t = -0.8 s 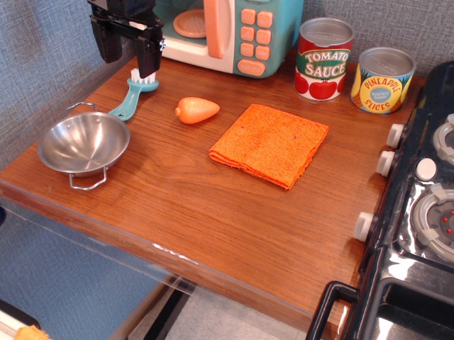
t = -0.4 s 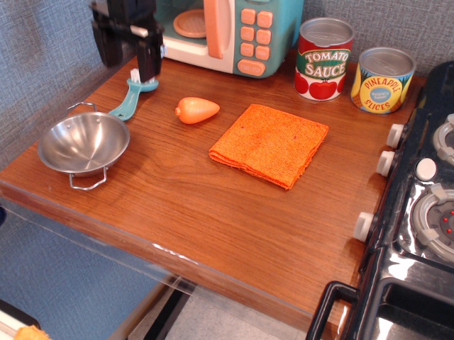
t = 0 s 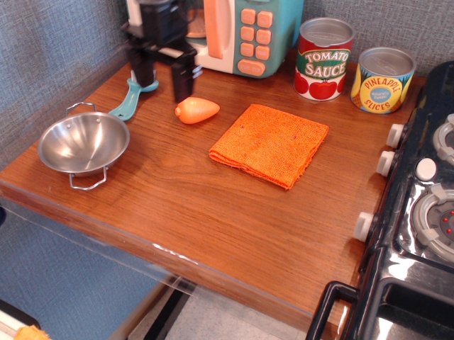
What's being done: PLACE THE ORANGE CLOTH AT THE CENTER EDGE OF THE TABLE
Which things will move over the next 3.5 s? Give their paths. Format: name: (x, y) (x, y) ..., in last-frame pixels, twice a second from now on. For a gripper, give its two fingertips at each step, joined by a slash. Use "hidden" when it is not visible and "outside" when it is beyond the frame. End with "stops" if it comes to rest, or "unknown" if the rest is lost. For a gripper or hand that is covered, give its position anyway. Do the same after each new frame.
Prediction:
orange cloth: (270, 144) (270, 144) (270, 144) (270, 144) (258, 159) (220, 198) (205, 213) (201, 216)
black robot gripper: (145, 86)/(182, 101) (183, 104)/(222, 120) (222, 122)/(261, 140) (237, 133)/(276, 151) (227, 147)/(263, 167) (189, 185)/(227, 207) (179, 175)/(219, 198) (176, 140)/(218, 167)

